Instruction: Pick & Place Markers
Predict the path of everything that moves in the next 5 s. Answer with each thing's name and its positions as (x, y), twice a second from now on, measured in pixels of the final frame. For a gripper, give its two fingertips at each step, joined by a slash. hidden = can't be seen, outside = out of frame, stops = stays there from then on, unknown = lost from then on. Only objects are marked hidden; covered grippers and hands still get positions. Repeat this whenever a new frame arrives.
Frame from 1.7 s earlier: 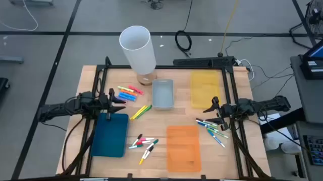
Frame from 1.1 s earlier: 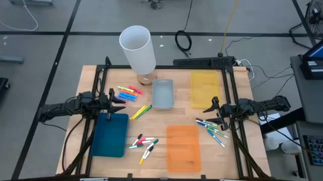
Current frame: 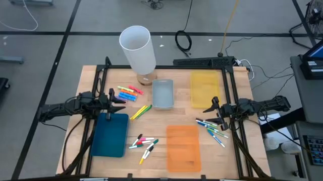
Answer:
light blue-capped marker: (216, 138) (216, 138) (216, 138) (216, 138) (216, 138) (216, 138) (216, 138) (216, 140) (214, 145) (213, 150) (213, 157)
dark blue-capped marker: (208, 127) (208, 127) (208, 127) (208, 127) (208, 127) (208, 127) (208, 127) (209, 130) (209, 137) (210, 144) (211, 151)
green-capped marker: (218, 133) (218, 133) (218, 133) (218, 133) (218, 133) (218, 133) (218, 133) (218, 135) (218, 140) (219, 146) (220, 152)
robot's right gripper: (205, 120)/(203, 113) (205, 120)/(203, 113) (205, 117)/(203, 110) (206, 118)/(203, 113) (203, 114)/(201, 109) (199, 117)/(200, 111) (210, 121)/(213, 115) (208, 123)/(210, 117) (210, 122)/(212, 117) (211, 121)/(212, 119) (211, 120)/(212, 119)

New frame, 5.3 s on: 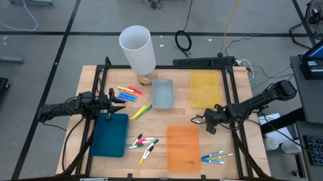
brown-capped marker: (206, 119) (206, 119) (206, 119) (207, 118) (207, 115) (205, 115) (200, 115) (194, 115) (189, 115) stops
light blue-capped marker: (213, 161) (213, 168) (213, 172) stops
dark blue-capped marker: (212, 155) (215, 161) (217, 165) stops
green-capped marker: (222, 156) (224, 162) (225, 165) stops
robot's left gripper: (126, 103)/(126, 107) (126, 103)/(126, 107) (126, 103)/(126, 107) (126, 103)/(126, 107) (126, 103)/(126, 107) (126, 103)/(126, 107) (126, 103)/(126, 107) (126, 102)/(126, 107) (123, 100)/(122, 104) (149, 109)/(149, 115) (179, 106)/(180, 115)
robot's right gripper: (211, 120)/(212, 120) (211, 120)/(211, 120) (211, 120)/(211, 120) (210, 120)/(210, 120) (208, 118)/(209, 117) (207, 118)/(207, 117) (197, 118)/(197, 118) (190, 114)/(189, 113) (182, 114)/(182, 114) (180, 112)/(180, 111) (180, 116)/(180, 115)

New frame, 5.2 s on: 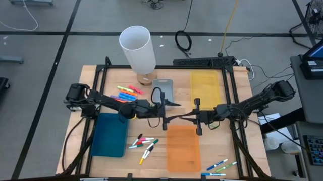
brown-capped marker: (189, 117) (189, 117) (189, 116) (189, 116) (173, 118) (137, 125) (114, 134) (107, 138) (104, 139) (100, 138) (100, 138)
robot's left gripper: (182, 107)/(182, 117) (178, 110)/(178, 119) (183, 114)/(182, 122) (184, 113)/(184, 118) (177, 114)/(177, 115) (136, 123)/(136, 124) (114, 127)/(115, 127) (104, 132)/(108, 133) (120, 129)/(123, 134) (144, 127)/(145, 135) (152, 120)/(151, 128)
robot's right gripper: (180, 116)/(180, 116) (181, 115)/(181, 114) (181, 115)/(181, 114) (181, 115)/(181, 114) (180, 116)/(180, 113) (182, 108)/(183, 104) (190, 106)/(191, 102) (192, 111)/(192, 107) (198, 127)/(196, 123) (201, 142)/(199, 134) (216, 176)/(214, 169)

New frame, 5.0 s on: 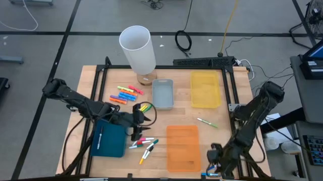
light blue-capped marker: (213, 174) (213, 174) (213, 174) (213, 162) (211, 147) (212, 137) (213, 134) (211, 133) (207, 131) (200, 122) (194, 120)
dark blue-capped marker: (217, 164) hidden hidden hidden (212, 128) (213, 123) (215, 117) stops
green-capped marker: hidden hidden hidden hidden hidden hidden (226, 141) hidden hidden hidden (229, 134)
green-capped marker: (207, 123) (207, 123) (207, 123) (207, 123) (207, 123) (208, 118) (208, 112) (208, 109) stops
robot's left gripper: (152, 120)/(151, 128) (153, 116)/(153, 124) (154, 114)/(153, 121) (154, 114)/(153, 121) (154, 114)/(153, 122) (154, 115)/(153, 122) (154, 115)/(153, 122) (154, 115)/(153, 122) (154, 114)/(153, 121) (160, 112)/(159, 120) (176, 115)/(175, 123)
robot's right gripper: (216, 176)/(214, 169) outside outside (213, 159)/(213, 159) (208, 146)/(208, 146) (211, 138)/(212, 133) (211, 137)/(212, 133) (211, 136)/(211, 135) (206, 129)/(206, 128) (194, 118)/(194, 118) (185, 118)/(185, 117)

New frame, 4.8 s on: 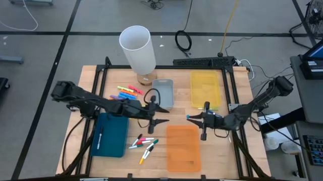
light blue-capped marker: (195, 120) (192, 119) (191, 119) (188, 120) (164, 123) hidden hidden hidden hidden (122, 145) (122, 145)
robot's left gripper: (171, 113)/(170, 121) (181, 115)/(181, 123) (187, 115)/(187, 123) (188, 122)/(188, 123) (167, 121)/(167, 122) (130, 129)/(130, 130) (115, 140)/(116, 141) (115, 140)/(116, 141) (114, 138)/(118, 140) (130, 126)/(133, 133) (146, 137)/(143, 147)
robot's right gripper: (187, 118)/(187, 117) (183, 119)/(183, 119) (183, 120)/(183, 119) (182, 121)/(182, 120) (187, 126)/(187, 117) (195, 131)/(193, 123) (197, 129)/(195, 121) (196, 126)/(194, 118) (196, 129)/(195, 121) (194, 130)/(194, 122) (218, 126)/(221, 121)

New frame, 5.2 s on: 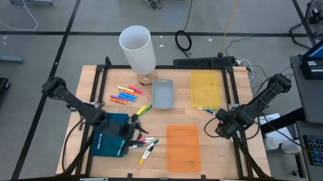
dark blue-capped marker: (216, 115) (216, 115) (216, 115) (216, 115) (216, 115) (216, 115) (216, 115) (216, 115) (215, 115) (209, 118) hidden
green-capped marker: (229, 133) hidden hidden hidden hidden hidden hidden hidden (225, 120) (222, 113) (222, 113)
robot's left gripper: (150, 133)/(148, 142) (156, 121)/(153, 129) (155, 119)/(151, 127) stops
robot's right gripper: (221, 124)/(225, 119) (219, 134)/(220, 132) (232, 141)/(232, 141) (229, 133)/(229, 133) (234, 123)/(234, 123) (231, 129)/(231, 129) (236, 142)/(236, 142) (234, 136)/(234, 136) (223, 125)/(223, 125) (215, 120)/(215, 120) (208, 123)/(209, 119)

